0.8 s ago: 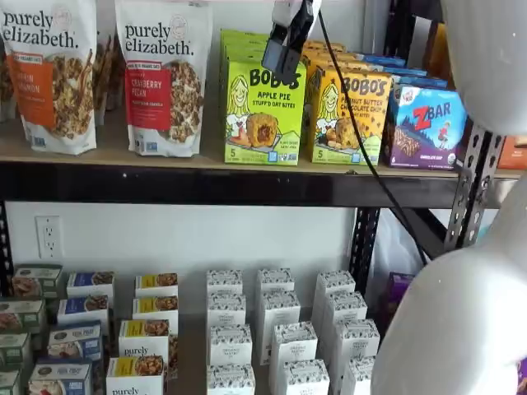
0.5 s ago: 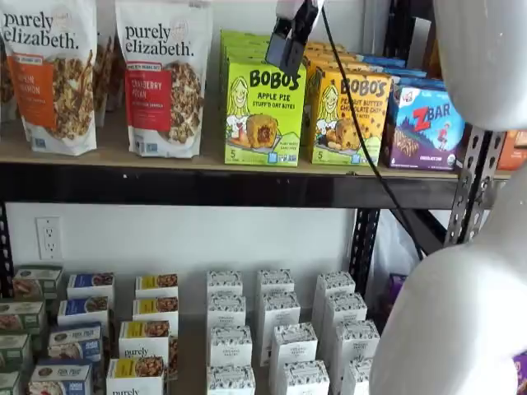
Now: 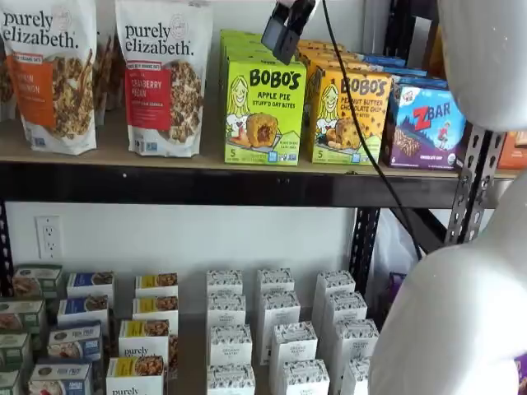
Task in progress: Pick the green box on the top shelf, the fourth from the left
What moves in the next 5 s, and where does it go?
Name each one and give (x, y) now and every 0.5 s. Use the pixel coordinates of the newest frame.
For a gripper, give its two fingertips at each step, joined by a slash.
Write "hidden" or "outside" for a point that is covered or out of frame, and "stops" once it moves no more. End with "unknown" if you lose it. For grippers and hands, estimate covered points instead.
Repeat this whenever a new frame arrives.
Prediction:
robot gripper with black fingers: (282, 60)/(268, 45) (279, 62)/(267, 43) (278, 66)/(268, 46) (280, 76)/(271, 56) (283, 88)/(273, 67) (282, 95)/(273, 74) (282, 98)/(273, 77) (281, 99)/(272, 78) (280, 100)/(271, 79) stops

